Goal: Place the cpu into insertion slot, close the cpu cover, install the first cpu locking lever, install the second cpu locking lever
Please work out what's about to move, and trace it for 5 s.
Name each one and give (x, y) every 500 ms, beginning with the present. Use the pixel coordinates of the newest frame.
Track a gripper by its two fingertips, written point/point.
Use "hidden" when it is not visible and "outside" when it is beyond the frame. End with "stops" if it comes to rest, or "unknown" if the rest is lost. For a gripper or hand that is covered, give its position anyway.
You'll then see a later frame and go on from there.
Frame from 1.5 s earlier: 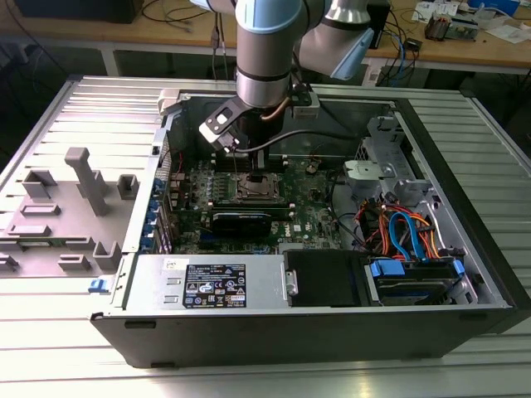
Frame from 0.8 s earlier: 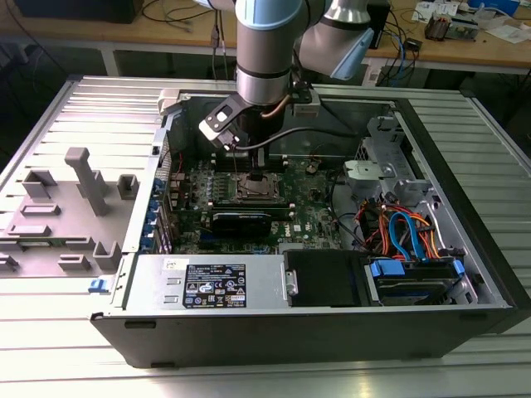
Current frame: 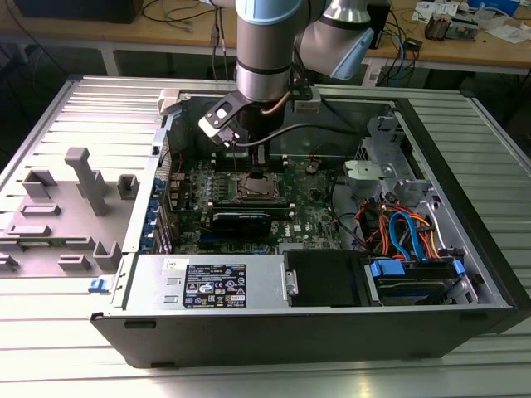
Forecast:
gripper: (256, 178)/(256, 177) (256, 177)/(256, 177) (256, 175)/(256, 175) (257, 174)/(257, 174) (257, 172)/(257, 172) (257, 169)/(257, 169) (257, 167)/(257, 167) stops

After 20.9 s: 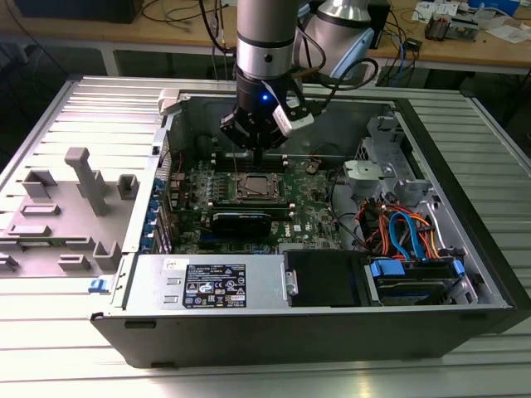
gripper: (257, 164)/(257, 164) (253, 164)/(253, 164) (248, 164)/(247, 164) (245, 164)/(245, 164) (242, 164)/(242, 164) (237, 164)/(237, 164) (229, 164)/(229, 164) (227, 163)/(227, 163) (227, 160)/(226, 160) (227, 158)/(226, 158) (227, 155)/(227, 155)

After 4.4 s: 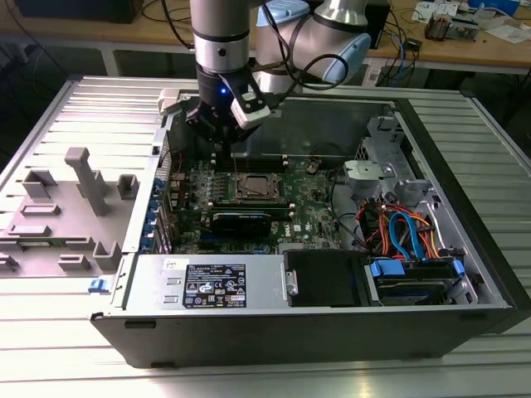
metal CPU locking lever: (235, 161) (235, 161) (235, 161) (240, 162) (251, 164) stops
gripper: (227, 158)/(226, 158) (227, 155)/(227, 155) (229, 154)/(228, 154) (232, 154)/(231, 154) (235, 155)/(235, 155) (240, 155)/(240, 155) (240, 155)/(240, 155) (240, 155)/(240, 155) (243, 156)/(242, 156) (246, 158)/(246, 158) (249, 159)/(249, 159)

